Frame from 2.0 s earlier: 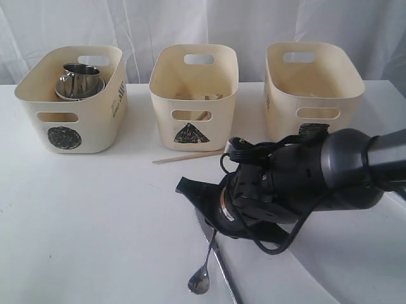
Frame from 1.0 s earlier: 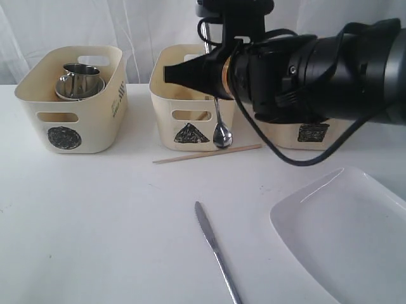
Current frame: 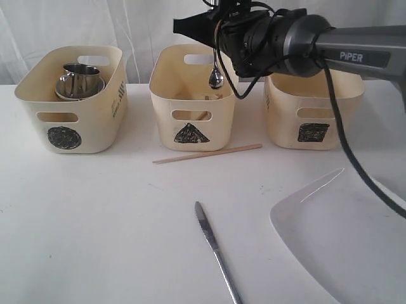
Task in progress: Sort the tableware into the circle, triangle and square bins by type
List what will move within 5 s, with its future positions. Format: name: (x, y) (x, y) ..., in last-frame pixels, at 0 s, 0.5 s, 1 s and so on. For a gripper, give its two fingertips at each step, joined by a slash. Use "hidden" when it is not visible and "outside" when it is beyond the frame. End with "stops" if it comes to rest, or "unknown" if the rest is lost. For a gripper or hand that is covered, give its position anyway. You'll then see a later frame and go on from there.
metal spoon: (215, 44) (204, 46) (203, 106) (197, 114) stops
metal table knife: (219, 255) (219, 255) (219, 255) (219, 255) (219, 255) (219, 255) (219, 255) hidden hidden (219, 255) (230, 243)
robot's right gripper: (209, 26)/(213, 26) (199, 32)/(202, 32) (189, 29)/(214, 32) (207, 29)/(229, 34) (243, 167)/(267, 162) (222, 242)/(249, 227) (206, 287)/(243, 262) (210, 299)/(244, 279) (211, 299)/(243, 283) (218, 292)/(227, 289) (225, 236)/(228, 235)

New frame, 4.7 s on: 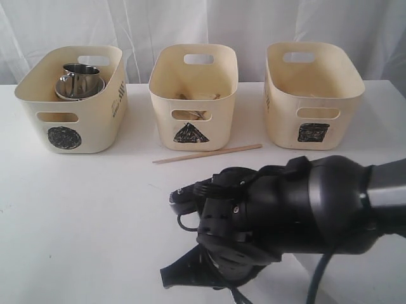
metal table knife: (219, 255) (237, 236) (237, 236) (237, 236) (237, 236) (237, 236) (238, 235) (239, 234) (238, 227) (233, 222) (225, 221)
robot's right gripper: (219, 278)/(228, 276) (227, 232)/(227, 232) (227, 238)/(235, 236) (221, 256)/(248, 248) (236, 250)/(265, 247) (234, 264)/(262, 260) (245, 267)/(253, 266) (244, 265)/(252, 264) (239, 251)/(248, 250) (238, 249)/(245, 248) (226, 246)/(234, 245)

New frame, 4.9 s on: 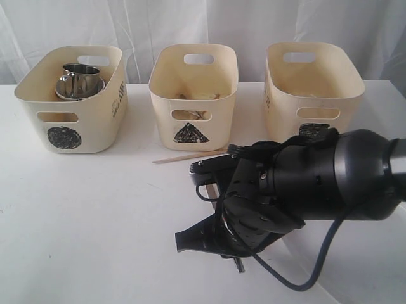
metal table knife: (224, 220) (230, 222) (234, 222) (235, 222) (235, 222) (235, 222) (236, 222) (236, 222) (234, 222) (233, 222) (228, 224)
robot's right gripper: (226, 246)/(234, 245) (225, 237)/(232, 235) (228, 230)/(229, 230) (236, 228)/(251, 223) (212, 195)/(236, 190) (221, 209)/(244, 203) (222, 223)/(245, 217) (225, 222)/(242, 218) (227, 228)/(237, 225) (224, 229)/(243, 223) (217, 238)/(230, 233)

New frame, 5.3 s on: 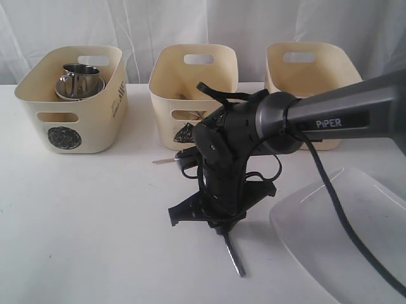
metal table knife: (222, 225) (232, 224) (218, 202) (200, 177) (186, 141) (186, 101) (186, 61) (190, 42) (188, 54) (192, 107) (192, 107)
wooden chopstick: (207, 154) (207, 154) (207, 154) (207, 154) (207, 154) (207, 154) (207, 154) (207, 154) (207, 154) (209, 159) (210, 162)
robot's right gripper: (219, 239)/(228, 236) (227, 227)/(233, 225) (222, 202)/(228, 200) (196, 182)/(203, 179) (183, 145)/(190, 143) (183, 87)/(190, 84) (183, 55)/(190, 53) (183, 40)/(189, 38) (185, 48)/(190, 46) (187, 59)/(200, 56) (216, 72)/(229, 64)

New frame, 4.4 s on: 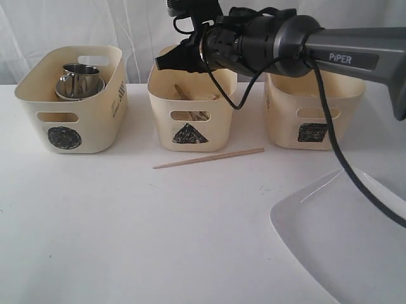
wooden chopstick: (209, 158) (210, 161) (211, 164) stops
robot's right gripper: (184, 58)/(197, 55) (217, 63)/(231, 56) (243, 160)/(250, 148) (237, 168)/(243, 141) (233, 179)/(234, 153) (235, 168)/(239, 146) (230, 171)/(238, 152) (231, 168)/(239, 150) (222, 171)/(229, 155) (221, 173)/(228, 157) (224, 188)/(231, 173)

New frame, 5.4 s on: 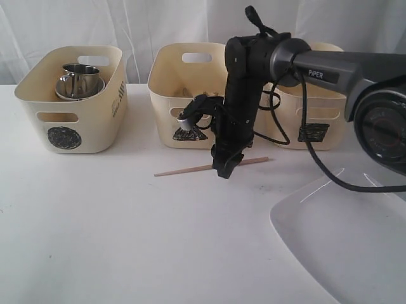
cream bin with square mark: (313, 96) (320, 94) stops
robot's right gripper: (222, 177)/(229, 162) (252, 149)/(260, 133) (246, 158)/(255, 144) (239, 160)/(248, 146) (231, 165)/(240, 151) (234, 166)/(243, 152) (237, 156)/(246, 142) (244, 156)/(254, 140) (250, 183)/(263, 157) (248, 153)/(248, 153) (244, 149)/(244, 149)

